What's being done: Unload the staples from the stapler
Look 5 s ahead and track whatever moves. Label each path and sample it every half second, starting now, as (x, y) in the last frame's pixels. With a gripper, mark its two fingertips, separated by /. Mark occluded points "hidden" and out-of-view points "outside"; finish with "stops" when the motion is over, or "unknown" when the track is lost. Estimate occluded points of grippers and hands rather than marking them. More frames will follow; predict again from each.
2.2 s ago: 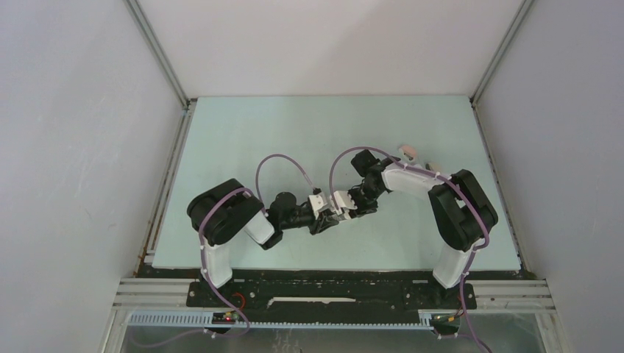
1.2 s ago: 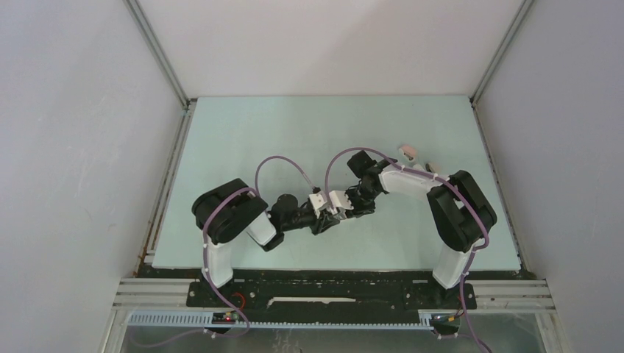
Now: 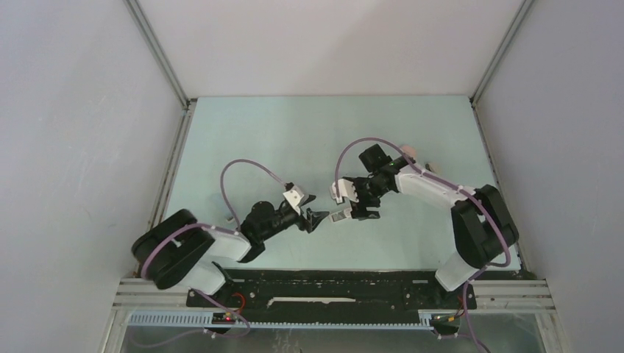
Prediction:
robot's left gripper: (317, 197)/(329, 211) (298, 192)/(314, 205) (278, 189)/(299, 193) (285, 203)/(303, 199) (301, 211)/(310, 208) (321, 215)/(326, 213) (325, 220)/(329, 219) (328, 219)/(331, 218) stops
robot's right gripper: (360, 219)/(354, 197) (369, 210)/(370, 188) (372, 210)/(377, 192) (372, 202)/(376, 196) (374, 197)/(374, 197) (371, 201)/(371, 201) (369, 205)/(369, 205) (367, 207)/(367, 207) (365, 209)/(365, 209) (363, 210)/(363, 210) (360, 211)/(360, 211)

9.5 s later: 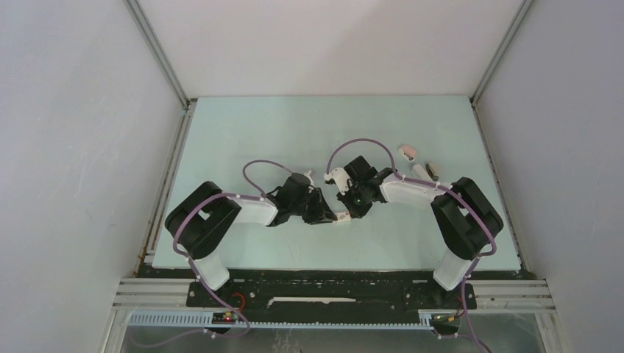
robot's left gripper: (333, 220)/(336, 219) (334, 220)/(337, 219) (315, 201)/(327, 199) (258, 170)/(280, 165) (233, 160)/(256, 154) (221, 151)/(245, 147) (222, 155)/(245, 150) (221, 155)/(245, 150) stops
robot's right gripper: (352, 216)/(352, 216) (352, 216)/(352, 216) (361, 207)/(364, 204) (398, 175)/(410, 165) (419, 149)/(441, 132) (422, 138)/(442, 126) (422, 133)/(438, 123) (422, 133)/(438, 123) (421, 133)/(437, 123) (422, 134)/(438, 124) (434, 134)/(452, 125)

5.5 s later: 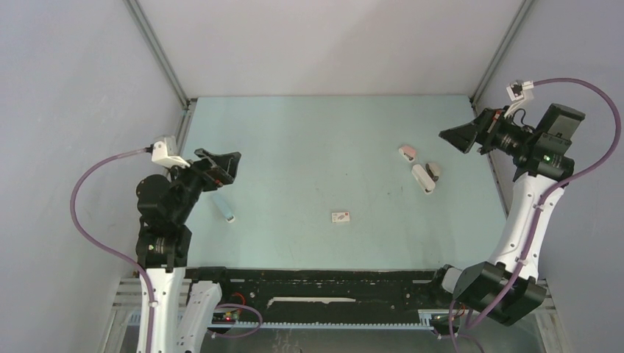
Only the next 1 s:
robot's left gripper: (215, 158)/(238, 152) (214, 164)/(237, 157) (208, 170)/(233, 161)
robot's right gripper: (442, 132)/(458, 129) (416, 145)/(433, 140) (419, 146)/(442, 144)

